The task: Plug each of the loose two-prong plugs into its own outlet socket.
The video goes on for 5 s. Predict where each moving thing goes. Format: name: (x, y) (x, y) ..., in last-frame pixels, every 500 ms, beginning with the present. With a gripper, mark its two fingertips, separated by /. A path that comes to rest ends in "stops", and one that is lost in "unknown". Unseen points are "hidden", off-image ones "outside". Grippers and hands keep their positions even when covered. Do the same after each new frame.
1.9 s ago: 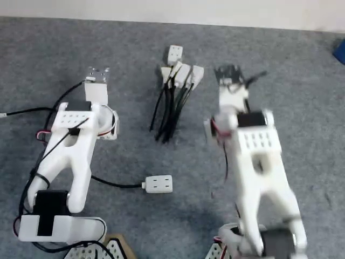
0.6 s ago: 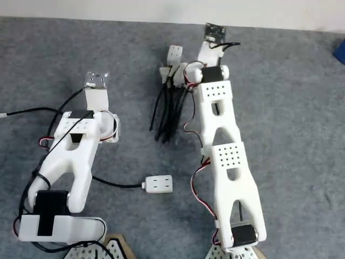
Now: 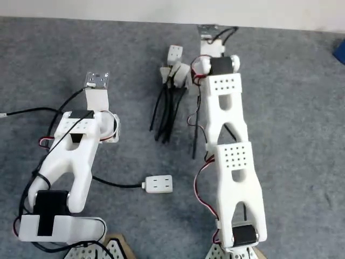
left gripper: (103, 137)/(110, 137) (103, 137)/(110, 137) (103, 137)/(110, 137) (103, 137)/(110, 137) (103, 137)/(110, 137) (103, 137)/(110, 137) (103, 137)/(110, 137) (103, 137)/(110, 137) (103, 138)/(110, 138) (111, 133)/(118, 134) (116, 126)/(135, 131)
right gripper: (195, 84)/(202, 84) (191, 139)/(196, 134) (193, 155)/(198, 150) (189, 161)/(194, 156) (191, 164)/(196, 159) (190, 162)/(196, 158) (188, 159)/(194, 154) (188, 165)/(194, 161) (189, 166)/(195, 162) (181, 155)/(187, 151) (177, 157)/(183, 152)

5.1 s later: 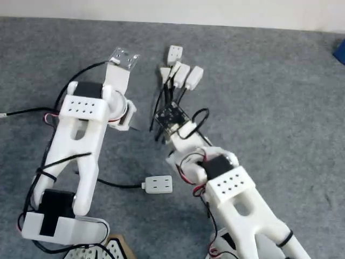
left gripper: (117, 124)/(139, 130) (133, 127)/(160, 141) (131, 128)/(161, 145) (134, 133)/(158, 146) (137, 136)/(158, 148) (142, 138)/(163, 149) (144, 136)/(164, 146) (138, 136)/(158, 147) (110, 131)/(125, 132) (97, 129)/(111, 127) (94, 129)/(109, 125)
right gripper: (177, 159)/(183, 154) (167, 163)/(172, 158) (172, 156)/(178, 151) (172, 157)/(178, 152) (172, 157)/(178, 152) (172, 157)/(178, 152) (169, 158)/(175, 153) (169, 156)/(175, 152) (171, 158)/(177, 154) (163, 167)/(169, 162) (157, 173)/(163, 168)

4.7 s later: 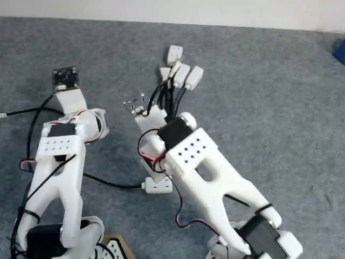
left gripper: (95, 129)/(109, 127) (94, 128)/(109, 124) (93, 127)/(109, 122) (93, 126)/(109, 120) (93, 126)/(107, 121) (93, 127)/(107, 122) (93, 127)/(107, 122) (93, 127)/(108, 120) (93, 127)/(109, 119) (93, 127)/(111, 119) (93, 127)/(113, 118)
right gripper: (157, 172)/(163, 167) (157, 173)/(162, 168) (156, 175)/(162, 170) (156, 176)/(162, 172) (153, 180)/(158, 175) (153, 180)/(158, 175) (151, 182)/(157, 177) (153, 180)/(159, 175) (153, 181)/(159, 176) (153, 182)/(159, 177) (154, 184)/(160, 179)

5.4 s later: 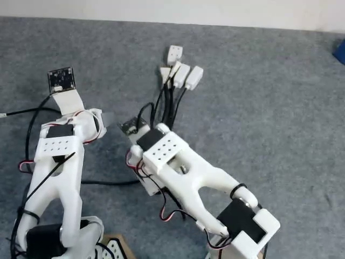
white two-prong plug with black cord: (160, 183) (160, 191) (161, 199) (161, 199) (161, 199) (161, 199) (156, 185) (104, 153) (23, 112) (1, 114) hidden
white outlet socket with black cord: (156, 176) (159, 180) (162, 185) (162, 185) (162, 185) (162, 185) (153, 171) (95, 144) (8, 111) hidden hidden
left gripper: (93, 127)/(114, 118) (98, 131)/(123, 127) (102, 135)/(132, 136) (132, 176)/(146, 195) (141, 178)/(149, 200) (149, 178)/(153, 200) (144, 165)/(150, 181) (87, 144)/(98, 153) (1, 120)/(15, 117) outside outside
right gripper: (154, 185)/(161, 180) (172, 166)/(184, 161) (190, 148)/(208, 143) (201, 178)/(215, 174) (204, 180)/(218, 178) (212, 178)/(224, 177) stops

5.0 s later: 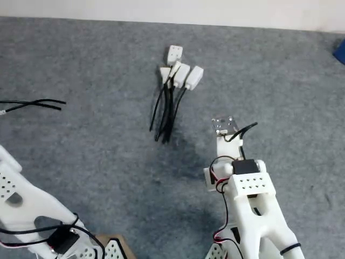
white outlet socket with black cord: (195, 78) (195, 78) (195, 78) (195, 78) (194, 76) (194, 75) (193, 73) (168, 73) (144, 72) (133, 86) (134, 85)
white outlet socket with black cord: (182, 76) (182, 76) (182, 76) (182, 76) hidden hidden hidden hidden (137, 61) (132, 69) hidden
white outlet socket with black cord: (175, 55) (175, 55) (175, 55) (175, 55) (175, 55) (175, 55) (175, 55) (156, 54) (136, 54) (127, 54) (127, 54)
white two-prong plug with black cord: (165, 74) (165, 74) (165, 74) (165, 74) hidden hidden hidden hidden (133, 78) (144, 74) (144, 74)
left gripper: outside outside (50, 87)/(77, 88) (148, 77)/(172, 87) (153, 79)/(172, 88) (158, 80)/(171, 88) (163, 82)/(170, 88) (142, 78)/(148, 84) (120, 74)/(126, 80) (113, 80)/(119, 87) (123, 81)/(131, 92)
right gripper: (212, 180)/(224, 179) (212, 180)/(224, 179) (218, 178)/(230, 177) (232, 173)/(245, 174) (232, 172)/(244, 173) (231, 171)/(244, 172) (231, 170)/(243, 171) (231, 170)/(243, 171) (231, 170)/(243, 171) (230, 170)/(243, 171) (228, 170)/(240, 171)

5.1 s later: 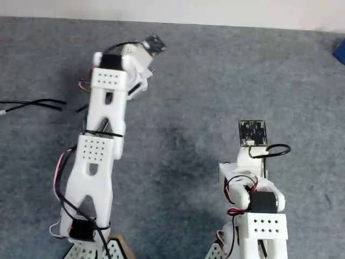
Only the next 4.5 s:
white outlet socket with black cord: (135, 85) hidden (135, 85) (142, 93) (148, 101) (155, 110) hidden (164, 109) stops
left gripper: (125, 81)/(134, 93) (134, 79)/(145, 93) (113, 82)/(125, 99) (125, 89)/(137, 105) (137, 96)/(148, 110) (149, 104)/(160, 115) (156, 114)/(170, 126) (152, 107)/(171, 113) (156, 105)/(174, 105) (156, 106)/(173, 105)
right gripper: (227, 170)/(240, 170) (227, 170)/(240, 170) (227, 170)/(240, 170) (226, 172)/(238, 172) (225, 174)/(237, 174) (223, 176)/(236, 176) (226, 178)/(238, 179) (229, 177)/(241, 178) stops

